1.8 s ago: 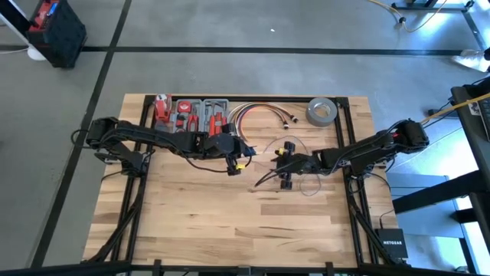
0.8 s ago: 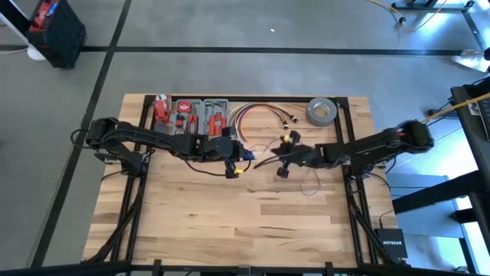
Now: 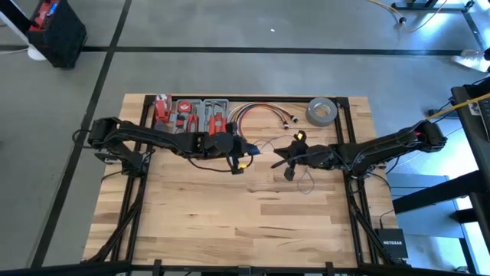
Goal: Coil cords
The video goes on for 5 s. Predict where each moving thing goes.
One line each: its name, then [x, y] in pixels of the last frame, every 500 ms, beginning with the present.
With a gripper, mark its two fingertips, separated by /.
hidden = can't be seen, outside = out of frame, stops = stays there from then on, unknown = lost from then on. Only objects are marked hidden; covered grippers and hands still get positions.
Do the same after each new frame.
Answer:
thin white cord: [290, 158] [289, 157] [285, 158] [281, 158] [279, 159] [278, 160] [277, 160] [277, 161] [275, 159] [272, 157] [269, 156]
robot's left gripper: [254, 145]/[254, 145] [249, 140]/[249, 140] [258, 139]/[258, 139] [263, 139]/[263, 139] [256, 147]/[256, 147] [254, 147]/[254, 147] [253, 147]/[253, 147] [253, 147]/[253, 147] [252, 149]/[252, 149] [251, 146]/[251, 146] [259, 141]/[259, 141]
robot's right gripper: [274, 151]/[274, 151] [275, 154]/[275, 154] [262, 156]/[262, 156] [252, 158]/[252, 158] [260, 150]/[260, 149] [260, 153]/[262, 148] [272, 166]/[274, 158] [267, 172]/[267, 164] [274, 155]/[275, 155] [277, 146]/[278, 145] [260, 153]/[260, 153]

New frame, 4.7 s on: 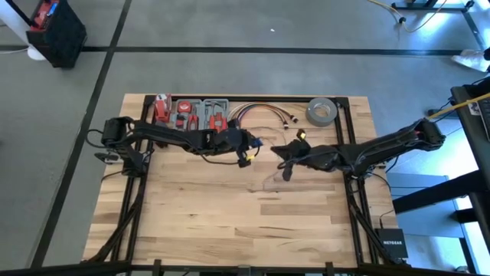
thin white cord: [271, 156] [268, 157] [264, 158] [260, 159] [258, 159] [258, 158] [258, 158] [258, 158] [259, 155] [261, 150] [260, 148]
robot's right gripper: [271, 148]/[271, 148] [255, 155]/[256, 155] [256, 158]/[256, 157] [258, 162]/[259, 158] [271, 168]/[274, 158] [260, 183]/[260, 173] [259, 181]/[259, 175] [258, 175]/[258, 174] [260, 172]/[260, 172] [273, 156]/[273, 156] [279, 146]/[279, 146]

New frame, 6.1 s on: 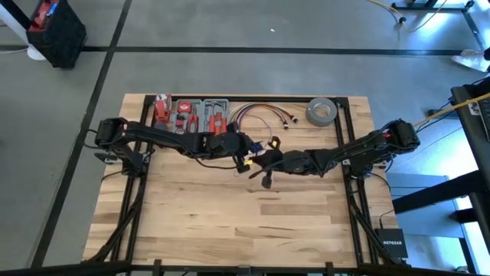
robot's right gripper: [249, 159]/[249, 159] [247, 158]/[247, 158] [247, 156]/[247, 156] [254, 158]/[254, 158] [258, 155]/[258, 154] [267, 159]/[269, 153] [271, 175]/[273, 167] [272, 181]/[273, 172] [267, 178]/[269, 171] [274, 160]/[275, 160] [264, 158]/[265, 157]

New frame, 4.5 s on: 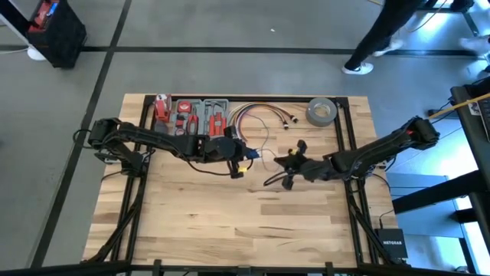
robot's right gripper: [274, 160]/[275, 160] [264, 158]/[265, 157] [249, 161]/[249, 161] [247, 162]/[247, 161] [250, 162]/[250, 162] [258, 160]/[260, 154] [265, 178]/[266, 169] [251, 182]/[253, 173] [246, 176]/[248, 168] [246, 172]/[246, 172] [266, 157]/[266, 157]

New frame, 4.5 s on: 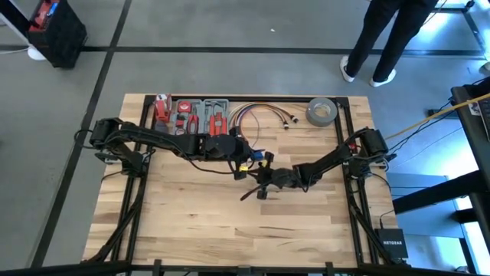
thin white cord: [253, 146] [254, 148] [256, 149] [257, 150] [257, 150] [256, 152] [256, 153] stops
robot's right gripper: [246, 172]/[246, 172] [266, 157]/[266, 157] [264, 158]/[264, 158] [250, 157]/[250, 157] [248, 159]/[248, 158] [255, 172]/[257, 162] [248, 174]/[251, 165] [248, 164]/[248, 162] [250, 162]/[250, 161] [261, 157]/[261, 157] [266, 152]/[266, 152]

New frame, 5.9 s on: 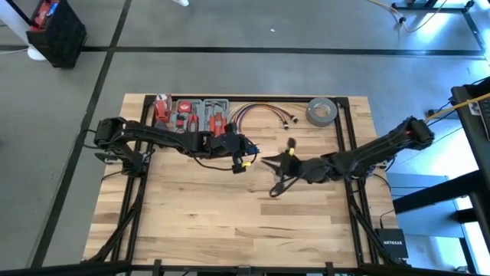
robot's right gripper: [260, 160]/[261, 158] [271, 164]/[275, 157] [252, 163]/[254, 156] [251, 159]/[251, 158] [274, 152]/[274, 152] [261, 151]/[261, 151] [244, 161]/[244, 160] [253, 158]/[253, 158] [268, 151]/[269, 151] [253, 158]/[253, 157] [247, 161]/[248, 160]

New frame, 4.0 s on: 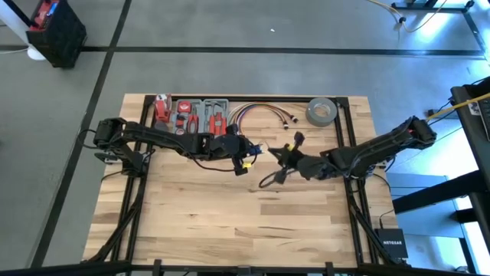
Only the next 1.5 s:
robot's right gripper: [268, 151]/[269, 151] [253, 158]/[253, 157] [247, 161]/[248, 160] [247, 162]/[247, 161]

